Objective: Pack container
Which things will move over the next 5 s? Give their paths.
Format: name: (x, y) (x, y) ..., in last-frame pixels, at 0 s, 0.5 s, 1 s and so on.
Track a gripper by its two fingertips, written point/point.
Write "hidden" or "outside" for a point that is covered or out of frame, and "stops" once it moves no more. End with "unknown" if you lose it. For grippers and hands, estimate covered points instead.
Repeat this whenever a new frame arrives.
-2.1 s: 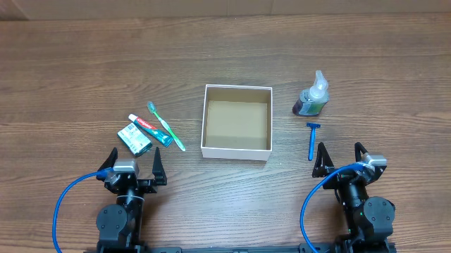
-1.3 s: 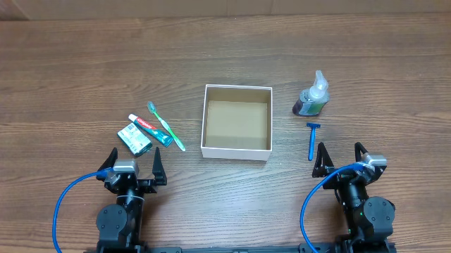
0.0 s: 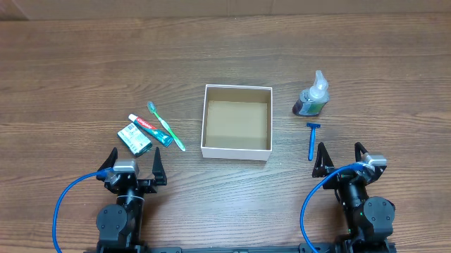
clear soap pump bottle: (312, 98) (312, 98) (312, 98) (312, 98) (312, 98) (312, 98) (312, 98) (312, 99) (307, 97) (292, 85) (258, 101)
robot's right gripper: (321, 144)/(356, 144) (321, 144)/(356, 144) (321, 144)/(356, 144) (320, 145)/(354, 144) (317, 141)/(349, 138) (311, 78)/(347, 80) (308, 84)/(335, 82) (313, 81)/(326, 80) (311, 82)/(320, 81) (307, 60)/(318, 60) (250, 69)/(260, 69)

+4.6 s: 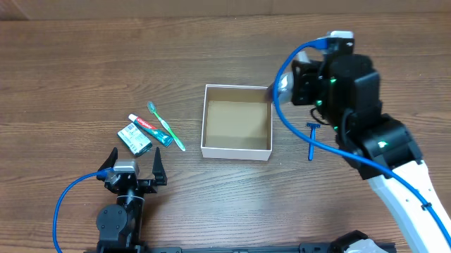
clear soap pump bottle: (289, 83) (257, 102) (254, 104) (255, 108) (255, 111) stops
robot's right gripper: (294, 63)/(305, 63) (248, 72)/(258, 71) (252, 74)/(261, 74) (251, 80)/(260, 80) (242, 79)/(272, 76) (313, 77)/(354, 83) (329, 106)/(368, 120) (311, 134)/(341, 143) (302, 141)/(327, 146) (304, 143)/(321, 146) (309, 144)/(320, 146)

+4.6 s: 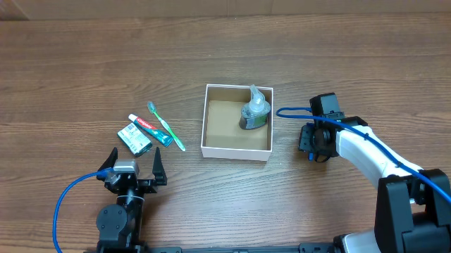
blue razor: (312, 140) (314, 141) (321, 130) (328, 120) (294, 121) hidden hidden (232, 141) (228, 144) stops
robot's right gripper: (304, 143)/(321, 146) (311, 144)/(318, 145) (315, 142)/(318, 142) (327, 117)/(330, 118) (296, 125)/(299, 125) (241, 140)/(244, 138) (236, 133)/(239, 131) (231, 143)/(253, 125) (264, 132)/(304, 119) (365, 105)/(405, 125) (373, 109)/(410, 132)

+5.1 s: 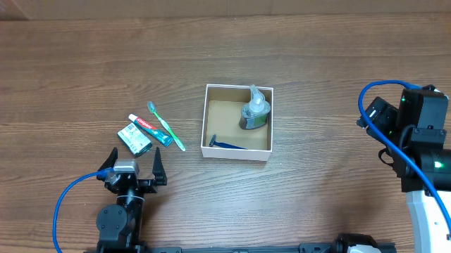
green and white soap packet: (135, 139) (135, 139) (135, 139) (135, 139) (135, 139) (134, 143) (134, 145) (150, 139) (213, 119) (231, 126) (221, 124)
robot's left gripper: (117, 150)/(156, 150) (153, 158)/(179, 160) (87, 163)/(130, 147) (105, 162)/(139, 140) (110, 154)/(139, 133) (115, 153)/(139, 135) (129, 150)/(140, 141) (124, 129)/(136, 120) (209, 106)/(224, 104) (218, 119)/(243, 115) (153, 120)/(180, 108)

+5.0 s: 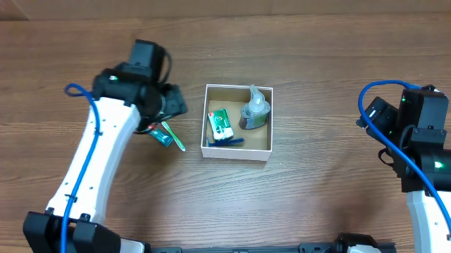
Colgate toothpaste tube: (151, 130) (151, 130) (151, 130) (151, 130) (144, 136) (146, 137) (147, 137) (147, 137) (146, 137) (145, 137) (166, 132)
robot's left gripper: (153, 120)/(180, 108) (126, 141)/(156, 121) (136, 144)/(158, 124) (138, 145)/(156, 127) (138, 139)/(144, 133) (136, 124)/(146, 116) (133, 138)/(152, 126) (133, 139)/(148, 129) (132, 137)/(145, 129) (137, 135)/(141, 132) (144, 110)/(149, 107)

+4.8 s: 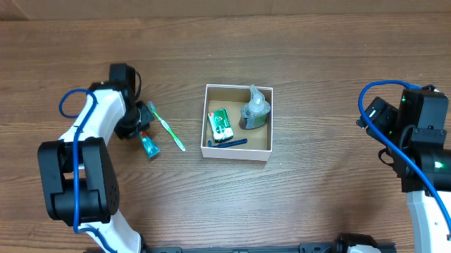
Colgate toothpaste tube: (144, 137) (190, 126) (225, 118) (231, 120) (235, 124) stops
robot's left gripper: (137, 130)/(141, 127) (181, 89)/(186, 87) (225, 101)/(231, 100) (197, 107)/(222, 100) (155, 128)/(179, 113) (159, 143)/(181, 127) (163, 141)/(181, 128) (168, 138)/(172, 135) (163, 126)/(178, 119) (161, 136)/(174, 129) (164, 134)/(171, 130)

